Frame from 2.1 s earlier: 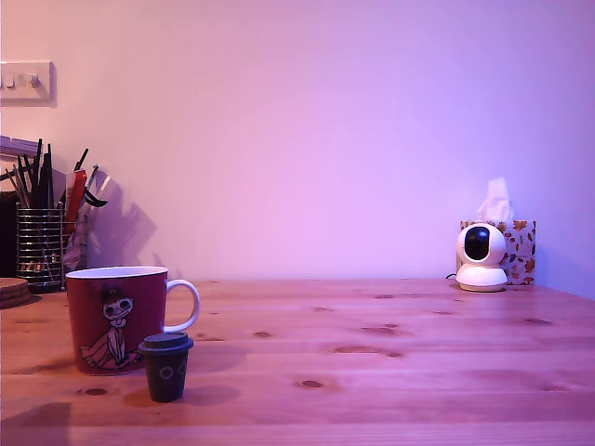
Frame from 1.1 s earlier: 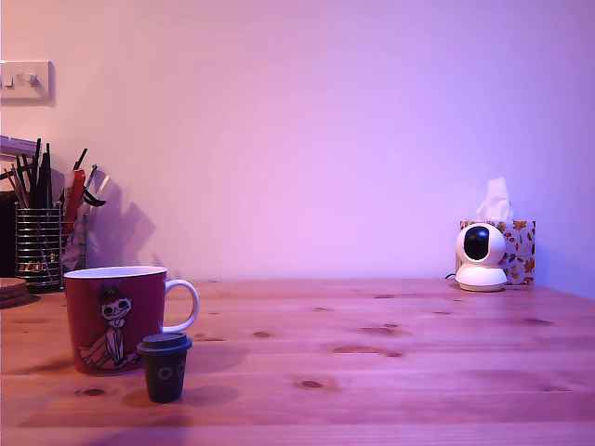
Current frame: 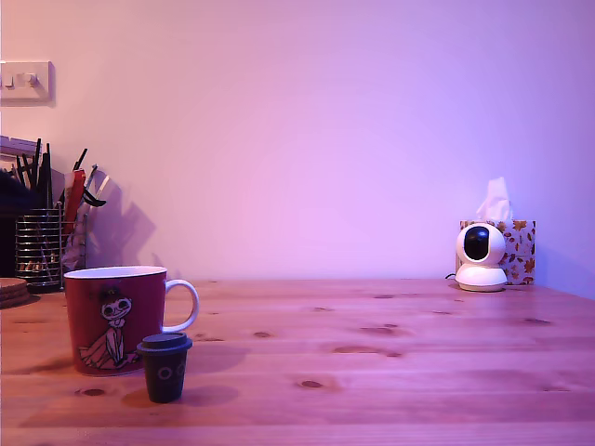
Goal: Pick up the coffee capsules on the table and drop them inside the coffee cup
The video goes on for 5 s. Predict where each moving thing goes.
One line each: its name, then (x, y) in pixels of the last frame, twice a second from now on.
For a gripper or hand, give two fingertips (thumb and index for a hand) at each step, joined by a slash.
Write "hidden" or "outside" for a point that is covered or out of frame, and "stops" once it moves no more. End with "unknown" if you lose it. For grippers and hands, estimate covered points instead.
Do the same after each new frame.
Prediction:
dark gray coffee capsule: (165, 367) (165, 367) (165, 367) (165, 367) (165, 367) (165, 367) (165, 367) (165, 367) (170, 358) (171, 298) (170, 226)
gripper: (22, 206)/(22, 206) (57, 276)/(61, 270) (71, 312)/(104, 273) (70, 324)/(110, 306) (95, 354)/(135, 353) (107, 372)/(149, 379) (149, 358)/(194, 363) (158, 376)/(198, 385) (176, 359)/(199, 366) (208, 269)/(229, 269) (175, 233)/(197, 231)

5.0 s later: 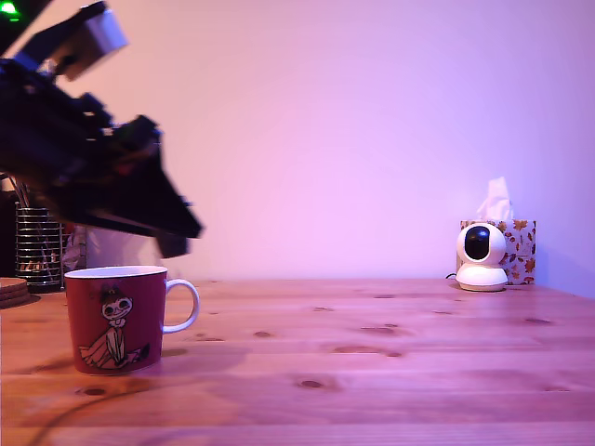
dark gray coffee capsule: (170, 226) (112, 219) (93, 218) hidden hidden hidden hidden hidden hidden hidden hidden
blue coffee capsule: hidden (443, 283) (364, 305) (311, 320) stops
human hand: outside (416, 301)/(405, 267) (354, 316)/(342, 294) outside outside outside outside outside outside outside outside
gripper: (175, 233)/(197, 231) (101, 228)/(124, 225) (99, 226)/(121, 222) (99, 227)/(121, 223) (101, 226)/(123, 222) (97, 227)/(133, 221) (125, 219)/(135, 217) (197, 169)/(197, 169) (230, 165)/(230, 164) (225, 188)/(226, 188) (251, 191)/(278, 178)

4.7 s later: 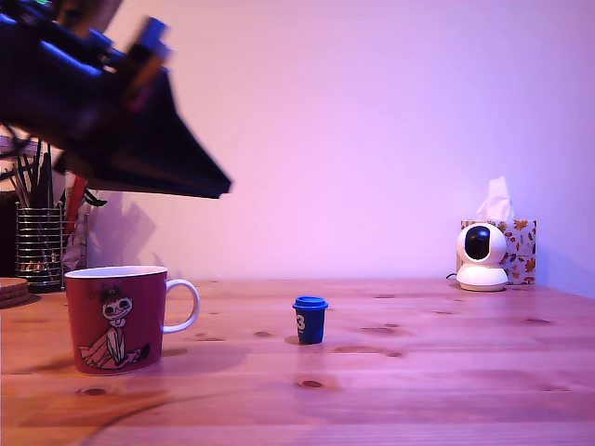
blue coffee capsule: (311, 320) (311, 320) (311, 320) (311, 320) (311, 320) (313, 320) (316, 320) (319, 320) (319, 320) (319, 319) (326, 291)
gripper: (221, 189)/(227, 186) (250, 234)/(293, 220) (280, 244)/(327, 234) (287, 260)/(341, 252) (293, 273)/(349, 263) (298, 283)/(355, 270) (312, 292)/(367, 277) (295, 331)/(352, 320) (304, 328)/(347, 319) (313, 325)/(341, 319) (324, 294)/(351, 288)

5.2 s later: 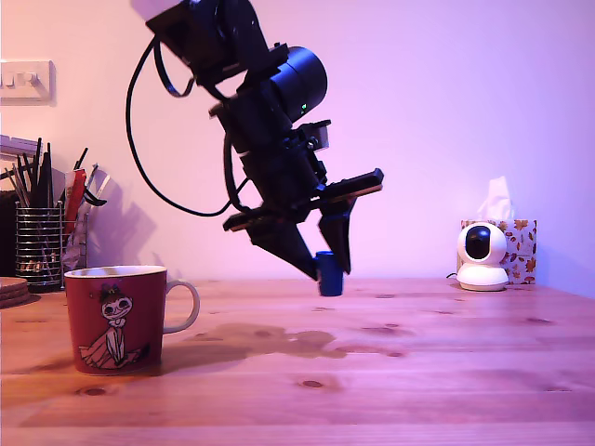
blue coffee capsule: (330, 273) (313, 275) (280, 221) (253, 190) (227, 158) (181, 184) (139, 214) (113, 217) (115, 216) (111, 218) hidden
gripper: (325, 279)/(352, 273) (304, 280)/(331, 277) (271, 225)/(298, 222) (257, 192)/(284, 188) (214, 162)/(243, 157) (163, 185)/(193, 181) (127, 218)/(157, 214) (100, 222)/(132, 217) (103, 219)/(134, 214) (98, 223)/(130, 218) (77, 226)/(131, 220)

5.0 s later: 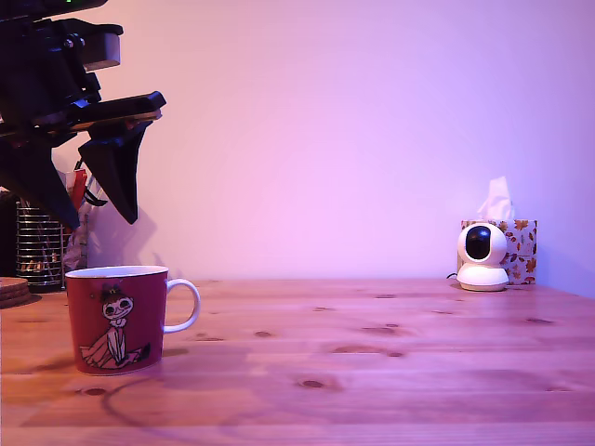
brown coffee capsule: hidden hidden hidden hidden (367, 268) (128, 371) (80, 392) stops
human hand: outside outside outside outside (381, 269)/(321, 249) (135, 384)/(103, 356) (228, 240)/(205, 225) outside outside outside outside
gripper: (77, 226)/(131, 220) (73, 228)/(127, 223) (93, 192)/(110, 190) (126, 91)/(127, 91) (137, 112)/(137, 112) (141, 113)/(141, 113) (97, 120)/(97, 120) (21, 76)/(21, 76) outside outside outside

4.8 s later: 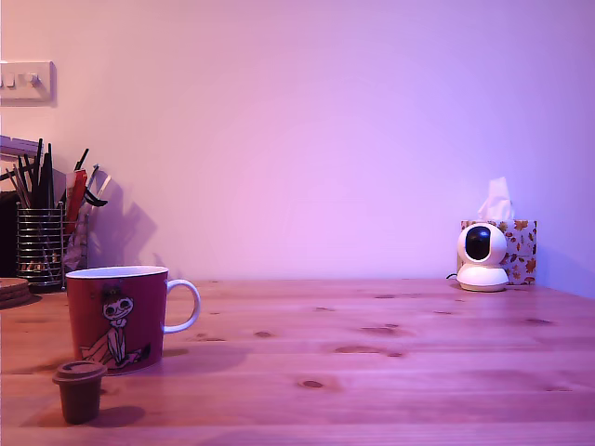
brown coffee capsule: (80, 392) (80, 392) (80, 392) (80, 392) (80, 392) (107, 346) (135, 301) (132, 265) (109, 236) (101, 244) (104, 286)
gripper: outside outside/(26, 253) outside/(83, 312) (35, 363)/(118, 351) (35, 406)/(117, 402) (59, 403)/(101, 401) (92, 369)/(123, 366) (172, 224)/(197, 216) (98, 231)/(123, 227) (91, 234)/(117, 230) (66, 244)/(123, 237)

